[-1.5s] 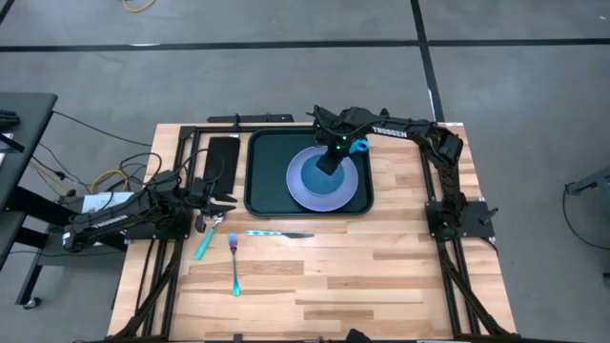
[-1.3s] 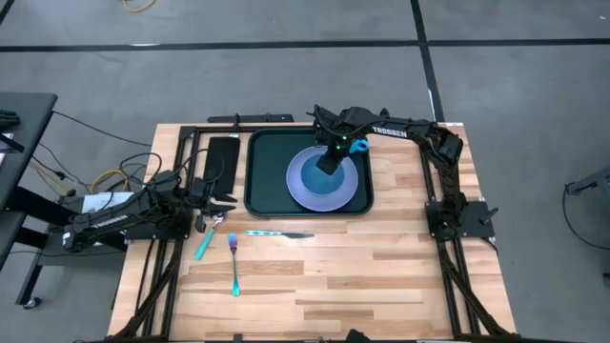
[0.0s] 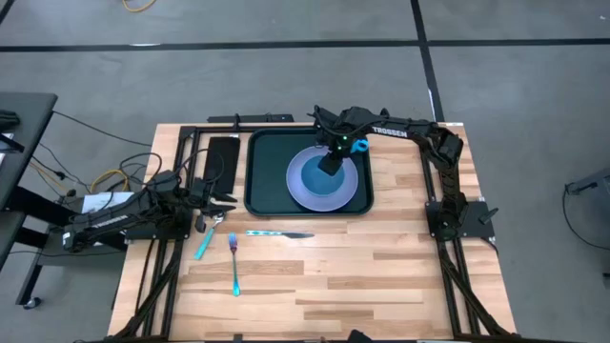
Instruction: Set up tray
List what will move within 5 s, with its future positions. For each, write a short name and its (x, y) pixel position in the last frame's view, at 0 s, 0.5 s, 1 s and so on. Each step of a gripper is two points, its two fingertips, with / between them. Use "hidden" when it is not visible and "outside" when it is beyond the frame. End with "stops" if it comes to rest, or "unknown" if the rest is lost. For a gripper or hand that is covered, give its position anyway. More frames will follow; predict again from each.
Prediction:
robot's left gripper: (237, 202)/(235, 207) (237, 202)/(235, 207) (237, 202)/(235, 207) (237, 202)/(235, 207) (237, 201)/(235, 207) (236, 190)/(236, 194) (231, 187)/(230, 192) (235, 201)/(234, 205) (201, 213)/(199, 217) (207, 210)/(208, 214) (209, 214)/(210, 218)
robot's right gripper: (333, 165)/(336, 161) (333, 161)/(336, 157) (347, 172)/(350, 166) (347, 219)/(351, 211) (346, 247)/(350, 241) (335, 248)/(339, 243) (334, 249)/(338, 244) (334, 249)/(338, 244) (332, 247)/(336, 242) (324, 253)/(327, 247) (324, 253)/(327, 247)

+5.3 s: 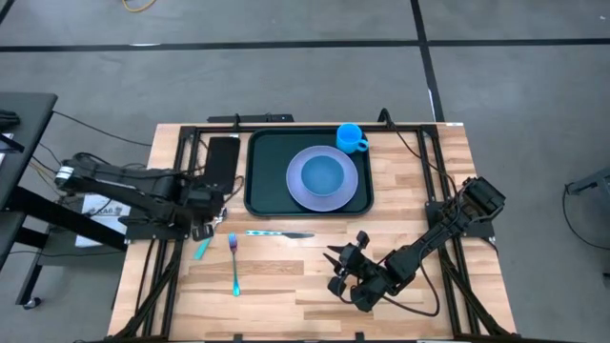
black folded napkin: (221, 165) (221, 165) (221, 165) (221, 165) (221, 165) (222, 164) (222, 163) (223, 161) (228, 154) (230, 148) (237, 158)
robot's left gripper: (213, 212)/(213, 218) (223, 184)/(222, 190) (219, 183)/(218, 188) (218, 186)/(218, 193) (216, 184)/(216, 192) (217, 186)/(216, 193) (216, 187)/(215, 194) (214, 186)/(214, 187) (211, 172)/(211, 172) (212, 142)/(212, 142) (221, 140)/(221, 140)

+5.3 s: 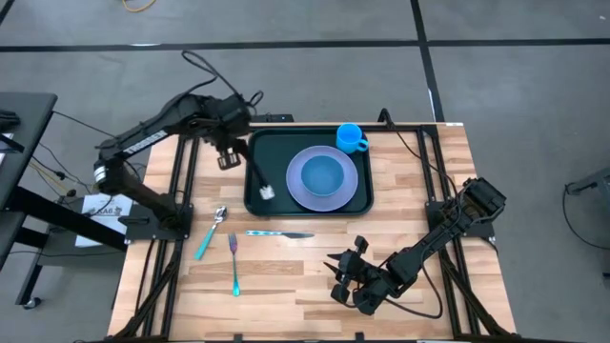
black folded napkin: (253, 167) (267, 112) (267, 129) (270, 145) (271, 155) (271, 160) (270, 164) stops
robot's left gripper: (232, 140)/(232, 140) (250, 94)/(250, 94) (252, 119)/(252, 119) (255, 156)/(255, 156) (266, 173)/(266, 173) (263, 183)/(263, 183) (265, 188)/(265, 188) (266, 192)/(266, 192) (264, 190)/(265, 192) (259, 191)/(262, 198) (252, 187)/(255, 195)

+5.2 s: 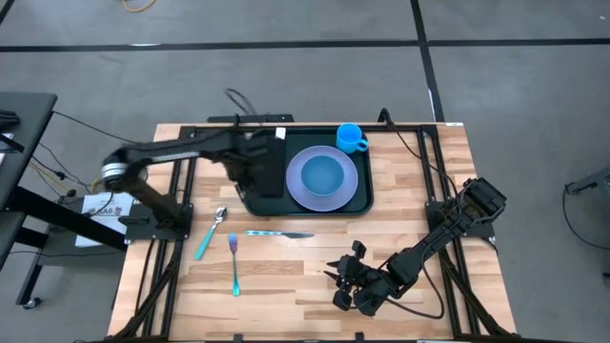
robot's left gripper: (244, 180)/(247, 188) (228, 191)/(230, 199) (225, 211)/(230, 217) (226, 236)/(233, 241) (225, 246)/(230, 251) (223, 248)/(229, 254) (224, 247)/(230, 252) (225, 246)/(230, 251) (227, 243)/(232, 249) (228, 248)/(234, 252) (225, 254)/(233, 256)
robot's right gripper: (325, 271)/(327, 264) (323, 268)/(325, 262) (319, 261)/(322, 255) (315, 253)/(319, 247) (312, 247)/(315, 242) (309, 238)/(312, 232) (300, 237)/(302, 230) (310, 268)/(310, 261) (319, 265)/(320, 258) (328, 256)/(329, 249) (327, 251)/(329, 244)

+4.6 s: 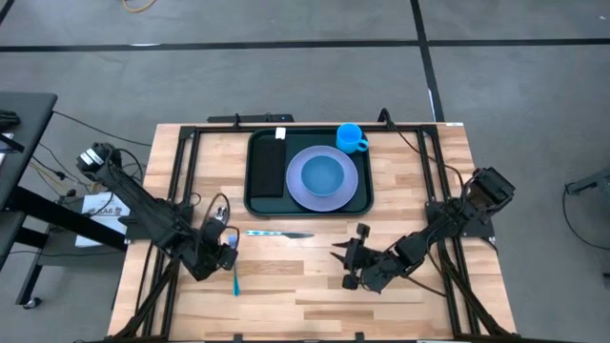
iridescent fork: (234, 263) (234, 263) (234, 263) (234, 263) (234, 263) (233, 264) (233, 263) (241, 252) (256, 213) (265, 165) (264, 161)
robot's left gripper: (227, 251)/(234, 254) (224, 256)/(231, 258) (231, 258)/(238, 260) (231, 256)/(238, 259) (232, 259)/(240, 261) (233, 258)/(237, 259) (233, 257)/(234, 257) (241, 249)/(241, 249) (260, 201)/(260, 201) (272, 152)/(272, 152) (267, 155)/(267, 155)

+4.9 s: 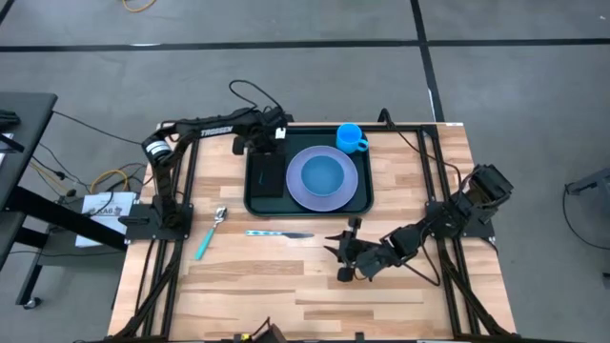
iridescent fork: (264, 161) (265, 162) (266, 164) (267, 168) (267, 171) stops
robot's left gripper: (267, 156)/(267, 156) (268, 156)/(268, 156) (268, 159)/(268, 159) (270, 161)/(270, 161) (271, 168)/(271, 168) (269, 169)/(271, 169) (263, 167)/(269, 169) (257, 152)/(263, 155) (263, 155)/(267, 161) (244, 192)/(249, 198) (225, 227)/(229, 231)
robot's right gripper: (324, 245)/(325, 238) (322, 240)/(323, 234) (321, 240)/(322, 234) (320, 242)/(321, 236) (320, 242)/(321, 236) (320, 243)/(321, 236) (320, 243)/(321, 236) (320, 243)/(321, 236) (319, 245)/(320, 238) (315, 247)/(315, 240) (314, 251)/(314, 244)

